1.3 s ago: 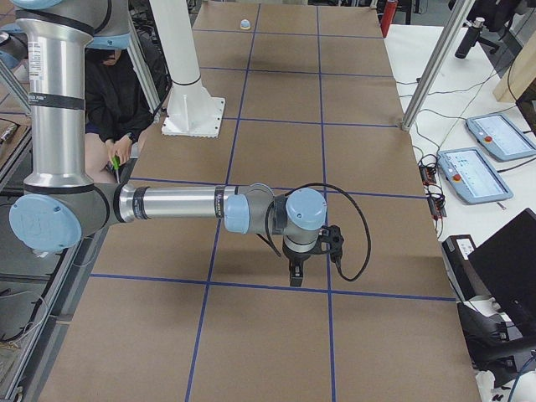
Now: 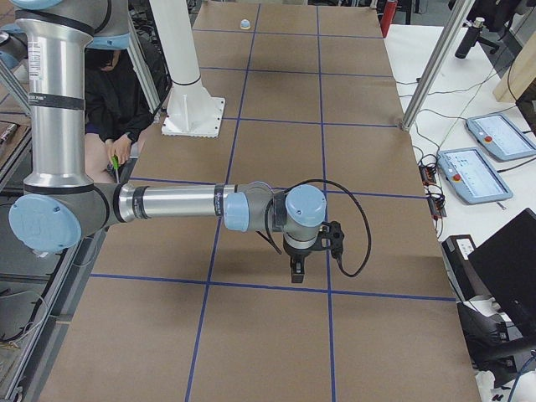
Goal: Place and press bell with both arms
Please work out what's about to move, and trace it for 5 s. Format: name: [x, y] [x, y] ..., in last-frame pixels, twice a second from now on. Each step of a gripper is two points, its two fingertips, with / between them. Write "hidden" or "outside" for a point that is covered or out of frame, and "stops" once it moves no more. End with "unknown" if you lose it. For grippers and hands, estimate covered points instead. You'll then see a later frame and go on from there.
robot's left gripper: outside outside outside/[278, 3] outside/[268, 8] [243, 13]/[257, 20] [236, 20]/[250, 23] stops

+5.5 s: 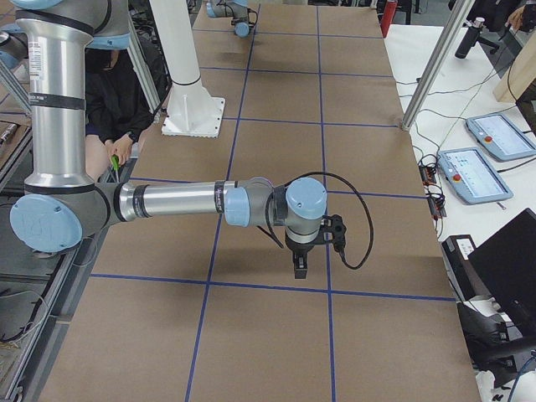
small blue and white bell: hidden hidden hidden hidden hidden [333, 27] [340, 49] [338, 70] [334, 91] [330, 110] [328, 113]
robot's left gripper: [236, 23]/[247, 24] [238, 18]/[247, 20] [240, 2]/[248, 6] [267, 1]/[275, 6] [299, 7]/[306, 13] [331, 25]/[335, 33] [344, 49]/[345, 56] [335, 83]/[333, 90] [339, 103]/[337, 110] [331, 114]/[329, 122] [329, 118]/[327, 125]

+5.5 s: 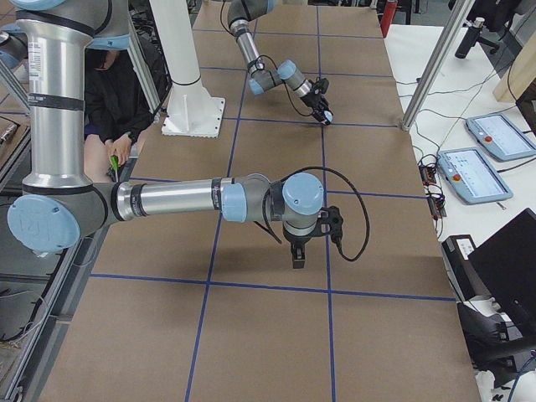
robot's left gripper: [329, 119]/[327, 126] [328, 119]/[326, 127] [327, 119]/[324, 127] [326, 117]/[324, 127] [329, 114]/[325, 124] [345, 97]/[342, 107] [351, 77]/[349, 88] [346, 47]/[343, 57] [336, 19]/[331, 31] [321, 3]/[316, 15] [317, 1]/[311, 12]
robot's right gripper: [295, 232]/[297, 261] [295, 232]/[297, 261] [295, 232]/[297, 261] [295, 232]/[297, 261] [297, 230]/[299, 259] [299, 224]/[303, 253] [330, 174]/[333, 197] [336, 133]/[337, 152] [328, 115]/[326, 133] [324, 103]/[321, 118] [324, 104]/[324, 107]

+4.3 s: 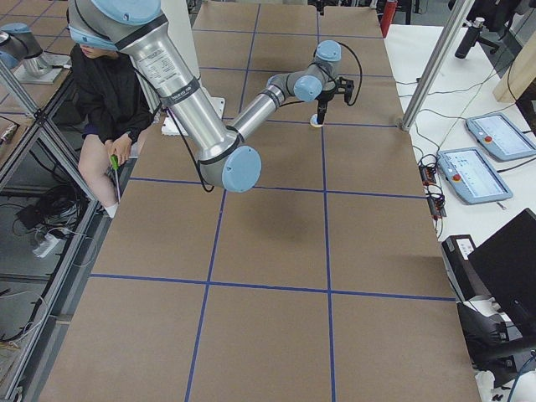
robot's left gripper: [326, 7]/[321, 19] [317, 1]/[311, 13] [317, 1]/[311, 12] [317, 1]/[311, 12] [316, 1]/[311, 13] [316, 1]/[311, 13] [316, 2]/[310, 13] [316, 1]/[311, 13] outside/[309, 9] outside outside
robot's right gripper: [323, 108]/[320, 124] [326, 103]/[324, 109] [322, 106]/[322, 106] [321, 111]/[321, 111] [318, 115]/[318, 115] [317, 117]/[317, 117] [317, 116]/[317, 116] [323, 102]/[323, 102] [330, 106]/[330, 117] [330, 137]/[335, 154] [318, 178]/[324, 200]

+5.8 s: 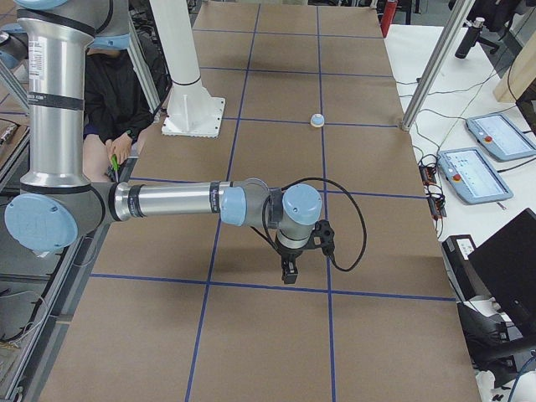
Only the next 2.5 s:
robot's right gripper: [282, 248]/[286, 277] [281, 257]/[283, 288] stops

